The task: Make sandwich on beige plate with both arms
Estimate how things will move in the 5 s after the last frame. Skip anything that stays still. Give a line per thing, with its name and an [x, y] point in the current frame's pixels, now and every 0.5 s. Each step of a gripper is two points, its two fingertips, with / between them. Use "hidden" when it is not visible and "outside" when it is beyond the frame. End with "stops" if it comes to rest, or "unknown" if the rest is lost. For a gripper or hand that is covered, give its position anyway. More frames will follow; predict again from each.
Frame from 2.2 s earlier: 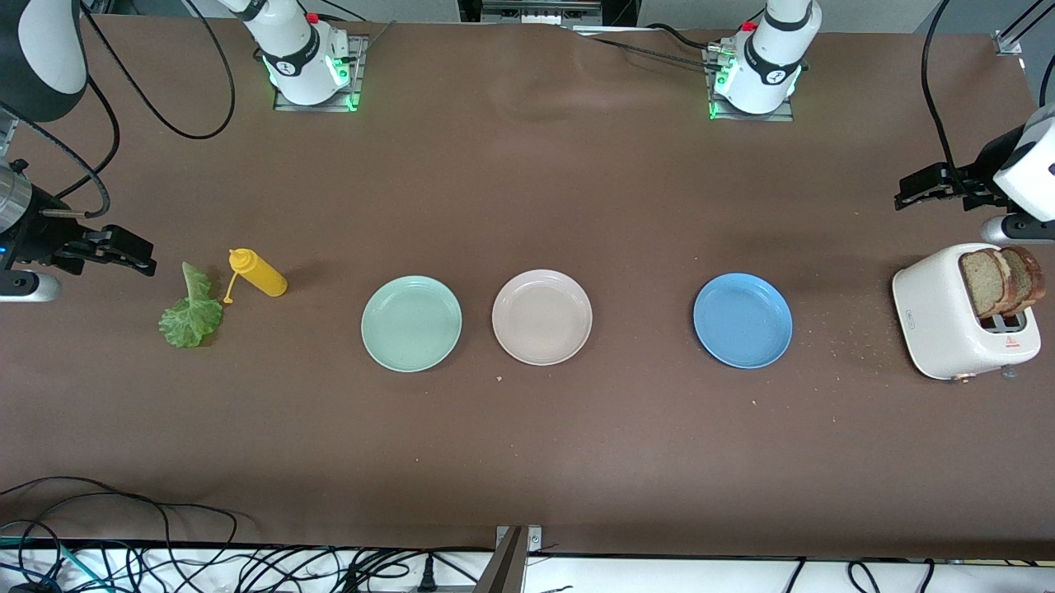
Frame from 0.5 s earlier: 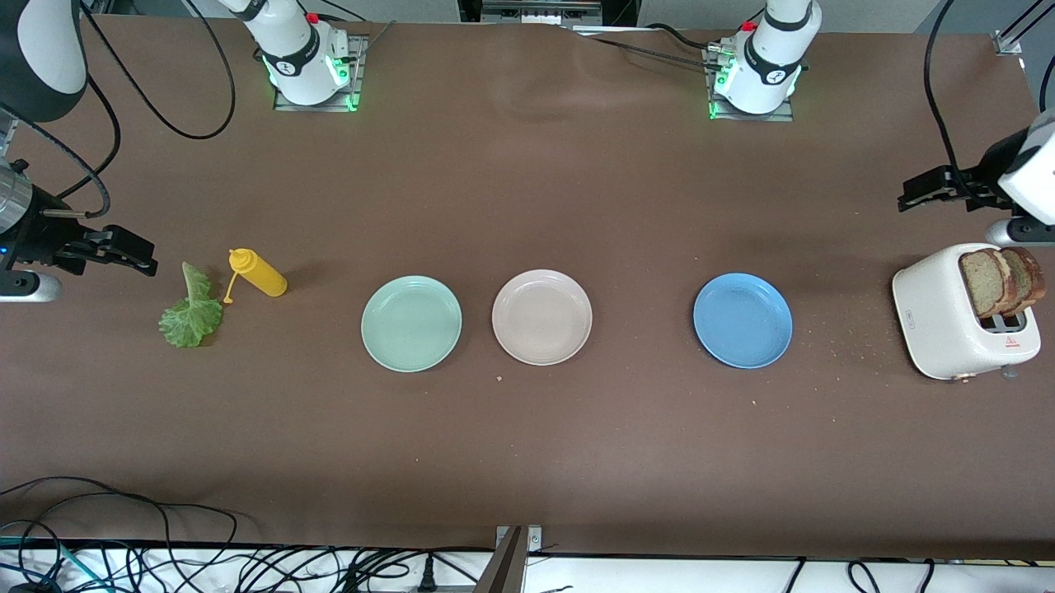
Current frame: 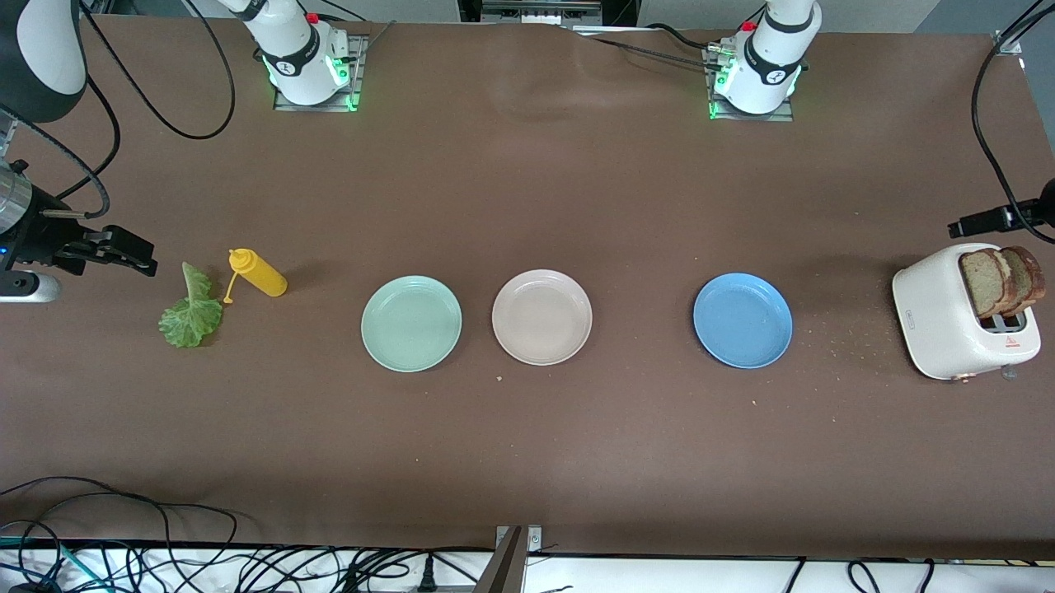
robot's left gripper: [952, 231]/[1007, 221] [974, 248]/[1025, 234] [991, 274]/[1045, 259] [982, 290]/[1034, 275] [976, 290]/[1028, 275] [971, 289]/[1019, 275] [976, 285]/[1002, 278] [983, 281]/[1007, 275] [994, 279]/[1001, 277] [1024, 278]/[1031, 276] [1012, 282]/[1017, 281]
robot's right gripper: [85, 269]/[150, 270] [85, 269]/[151, 270] [85, 270]/[151, 270] [86, 270]/[151, 271] [86, 270]/[151, 271] [86, 270]/[151, 271] [86, 270]/[151, 271] [86, 270]/[151, 271] [86, 270]/[151, 271] [67, 270]/[130, 275] [81, 282]/[136, 289]

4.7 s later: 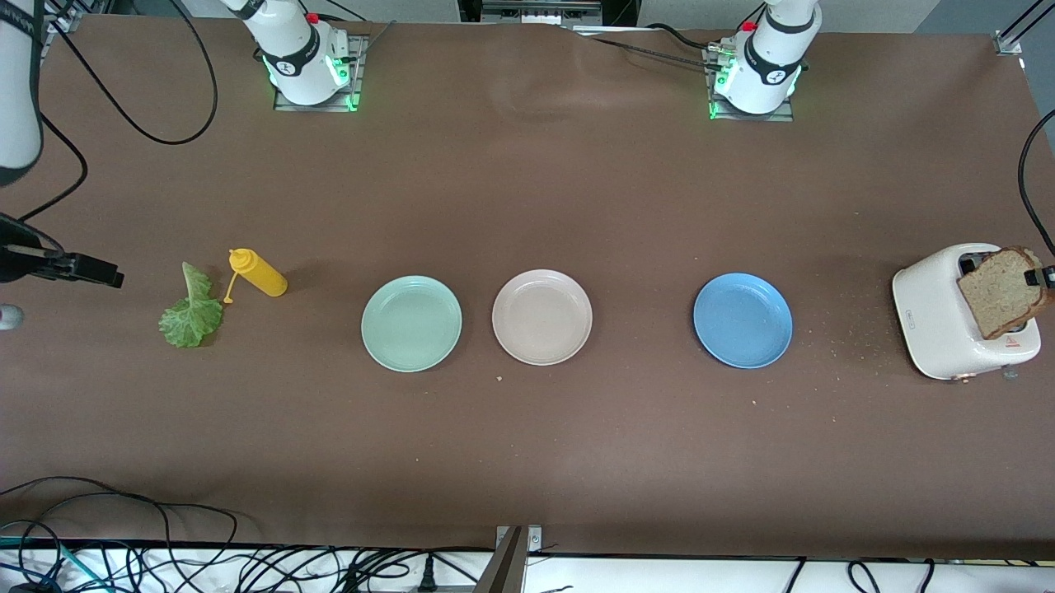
green lettuce leaf: [191, 313] [191, 313] [191, 313] [191, 313] [190, 314] [188, 317] [160, 323] [123, 326] [150, 338] [218, 347] [328, 354]
bread slice: [1001, 292] [935, 298] [783, 306] [631, 319] [550, 329] [530, 329] [528, 323] [529, 323] [538, 326] stops
robot's left gripper: [1029, 278]/[1035, 277] [974, 285]/[979, 284] [821, 294]/[824, 294] [653, 316]/[655, 316] [565, 327]/[567, 326] [553, 326]/[555, 326] [545, 318]/[548, 318] [550, 317]/[552, 317] [558, 317]/[574, 317] [570, 327]/[602, 325] [641, 350]/[676, 346]
robot's right gripper: [59, 274]/[118, 281] [102, 291]/[153, 298] [151, 289]/[195, 297] [161, 286]/[205, 292] [172, 287]/[207, 293] [189, 290]/[195, 291] [161, 296]/[165, 297] [125, 296]/[129, 297] [147, 308]/[151, 308] [210, 308]/[214, 309] [329, 311]/[332, 312]

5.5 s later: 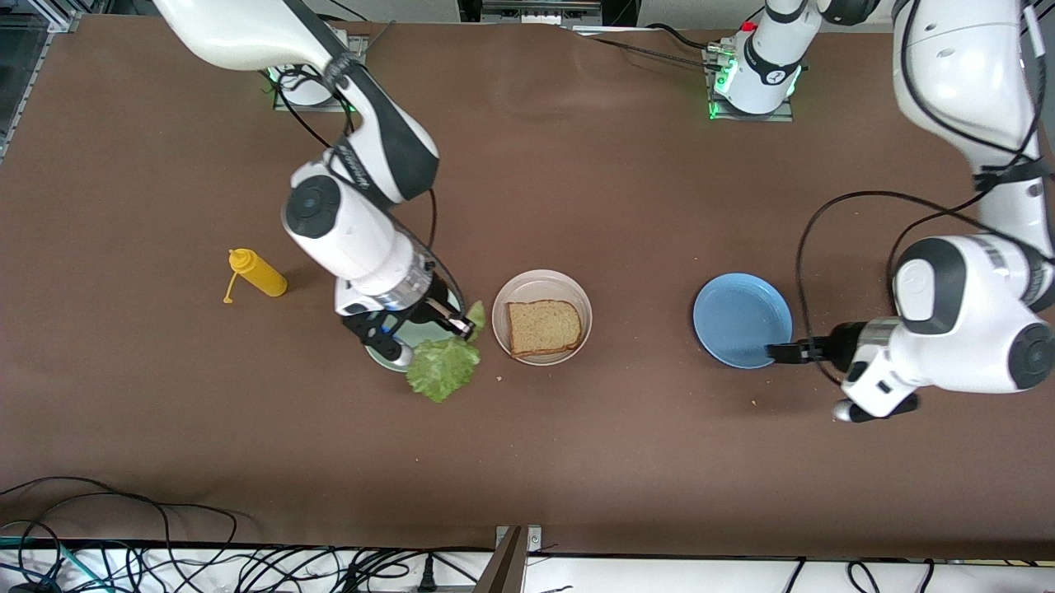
green lettuce leaf: [443, 361] [507, 346] [528, 338] stops
robot's left gripper: [771, 350]/[814, 343] [877, 335]/[926, 323] [913, 323]/[969, 311] stops
robot's right gripper: [465, 333]/[468, 335] [548, 327]/[549, 329] [551, 318]/[552, 320] [549, 311]/[553, 317] [538, 298]/[556, 328] [494, 304]/[514, 345] [379, 299]/[413, 336] [205, 294]/[259, 310] [131, 274]/[196, 283] [118, 265]/[180, 269] [119, 274]/[179, 276]

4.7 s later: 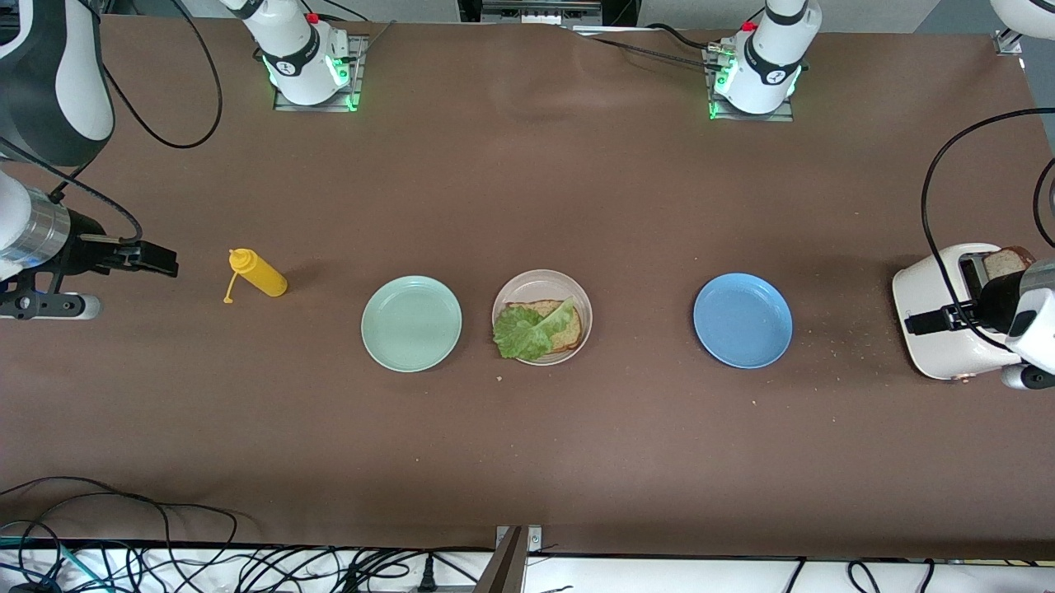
yellow mustard bottle: [259, 272] [259, 272] [259, 272] [259, 272] [259, 272] [259, 272] [259, 272] [260, 277] [269, 294] [305, 321] [366, 341]
robot's right gripper: [110, 268]/[172, 270] [120, 275]/[179, 276] [114, 274]/[174, 276] [104, 284]/[150, 265] [149, 292]/[175, 253] [189, 285]/[200, 241] [221, 294]/[229, 251] [255, 303]/[261, 261] [281, 305]/[285, 283] [316, 332]/[320, 318] [356, 342]/[359, 335]

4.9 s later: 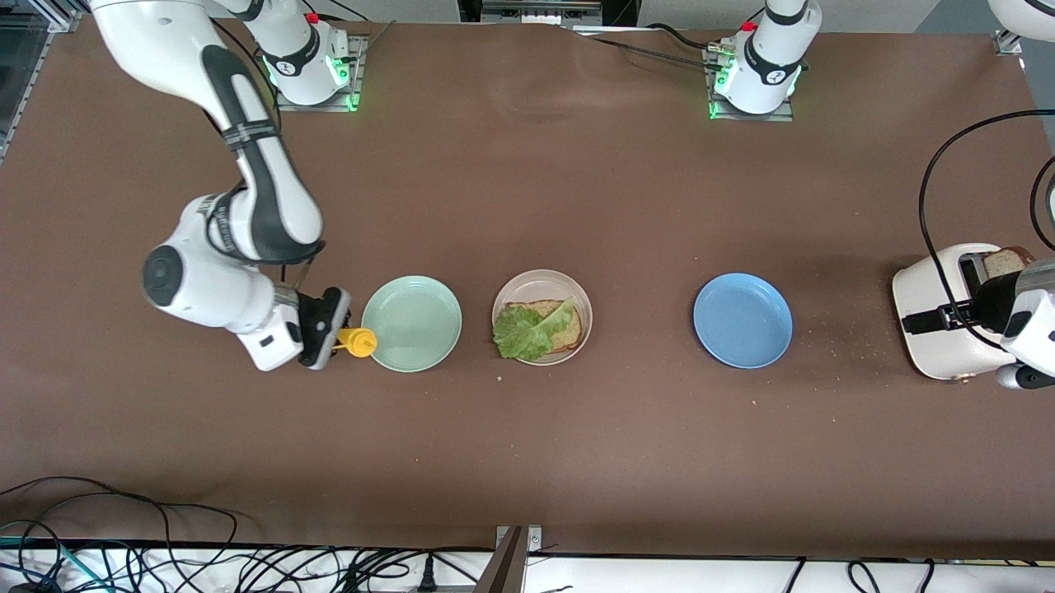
yellow mustard bottle: [358, 341] [425, 343] [442, 312] [418, 311] [369, 324] [310, 334] [217, 319] [220, 296] [224, 287] [230, 285] [234, 283]
robot's left gripper: [906, 324]/[962, 313] [905, 324]/[962, 313] [905, 324]/[962, 313] [905, 324]/[962, 312] [913, 324]/[969, 311] [993, 304]/outside [1021, 278]/outside [1009, 278]/outside [1018, 274]/[1043, 273] [1029, 276]/[1037, 276] [1035, 272]/[1040, 272]
robot's right gripper: [352, 341]/[354, 334] [400, 346]/[404, 339] [417, 319]/[420, 314] [431, 307]/[433, 302] [392, 323]/[394, 317] [266, 323]/[272, 316] [217, 309]/[221, 302] [228, 291]/[230, 284] [250, 290]/[251, 283] [254, 291]/[255, 285] [246, 301]/[252, 273]

